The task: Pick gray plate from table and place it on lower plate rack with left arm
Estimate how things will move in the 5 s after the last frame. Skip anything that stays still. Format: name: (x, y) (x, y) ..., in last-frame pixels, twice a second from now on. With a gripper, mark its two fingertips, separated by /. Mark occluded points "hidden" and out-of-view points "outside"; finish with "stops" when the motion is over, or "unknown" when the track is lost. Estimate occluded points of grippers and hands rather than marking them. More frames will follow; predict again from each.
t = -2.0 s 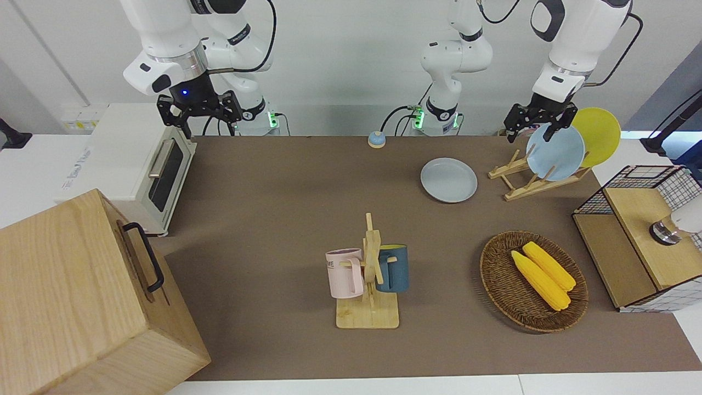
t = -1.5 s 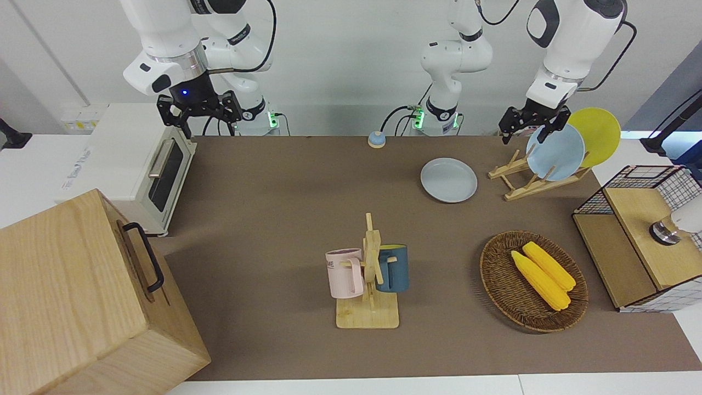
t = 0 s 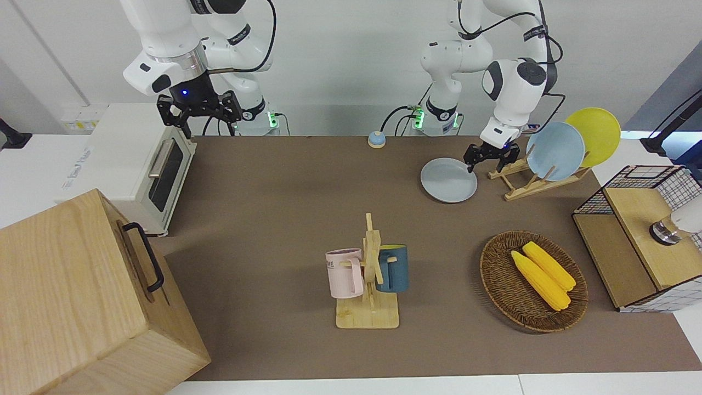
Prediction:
gray plate: (449, 180) (449, 180) (449, 180) (447, 180) (446, 177) (446, 175) (459, 158) (472, 139) (486, 126) (505, 125) (521, 128)
robot's left gripper: (470, 173)/(496, 172) (464, 182)/(489, 182) (461, 186)/(486, 185) (468, 188)/(471, 188) (468, 188)/(470, 188) (470, 176)/(472, 175) (474, 168)/(476, 167) (492, 140)/(494, 140) (516, 120)/(519, 119) (537, 106)/(540, 104) (549, 105)/(552, 103)

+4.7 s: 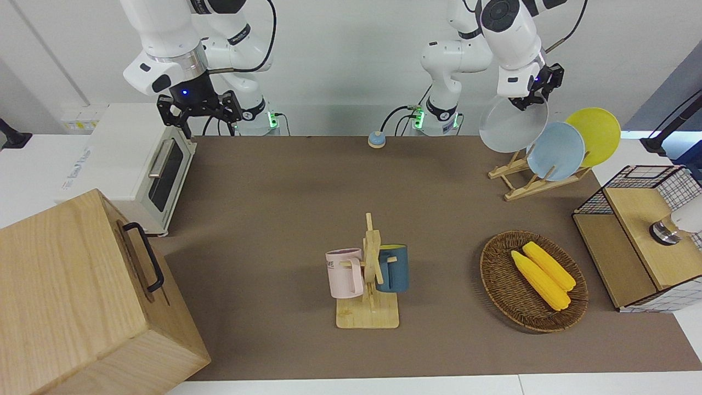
gray plate: (513, 124) (526, 131) (531, 138) (530, 146) (530, 151) (529, 155) (527, 161) (524, 165) stops
robot's left gripper: (543, 102)/(545, 100) (553, 108)/(555, 105) (555, 110)/(557, 107) (550, 120)/(551, 118) (547, 124)/(548, 122) (545, 129)/(547, 127) (542, 135)/(543, 133) (537, 140)/(538, 138) (533, 147)/(540, 134) (528, 155)/(544, 128) (497, 153)/(521, 130)

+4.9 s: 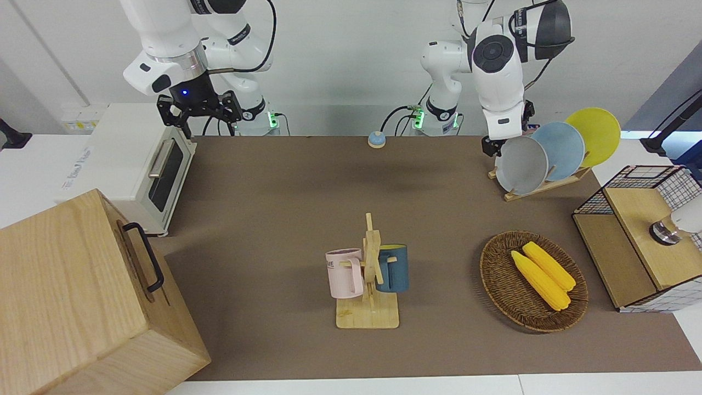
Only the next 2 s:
robot's left gripper: (502, 154)/(526, 130) (478, 144)/(506, 128) (490, 138)/(522, 132) (499, 138)/(533, 135) (494, 135)/(527, 133)

